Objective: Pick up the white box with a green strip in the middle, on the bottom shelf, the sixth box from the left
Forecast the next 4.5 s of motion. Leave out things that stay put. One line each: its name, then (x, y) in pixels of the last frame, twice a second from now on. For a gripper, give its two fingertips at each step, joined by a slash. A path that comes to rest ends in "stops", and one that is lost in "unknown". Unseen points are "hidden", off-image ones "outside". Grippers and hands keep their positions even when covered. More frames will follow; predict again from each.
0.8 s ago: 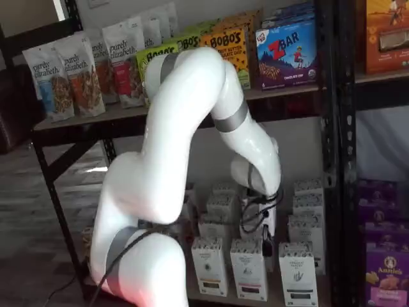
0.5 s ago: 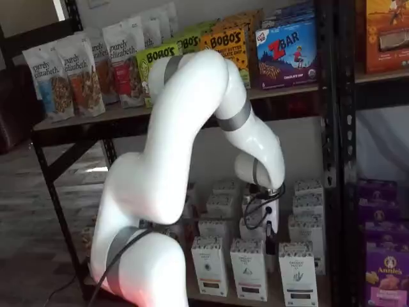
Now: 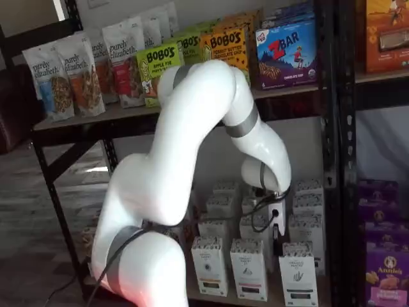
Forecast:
white box with green strip: (298, 276) (298, 276) (298, 276) (298, 276) (298, 276) (298, 276) (298, 276) (296, 279) (283, 273) (271, 267)
gripper: (278, 249)/(280, 228) (283, 250)/(284, 230) (286, 255)/(287, 235) (289, 259)/(290, 240) (291, 263)/(292, 244) (291, 263)/(291, 247) (291, 261)/(291, 249) (289, 263)/(289, 250) (277, 260)/(277, 246) (263, 255)/(264, 239)

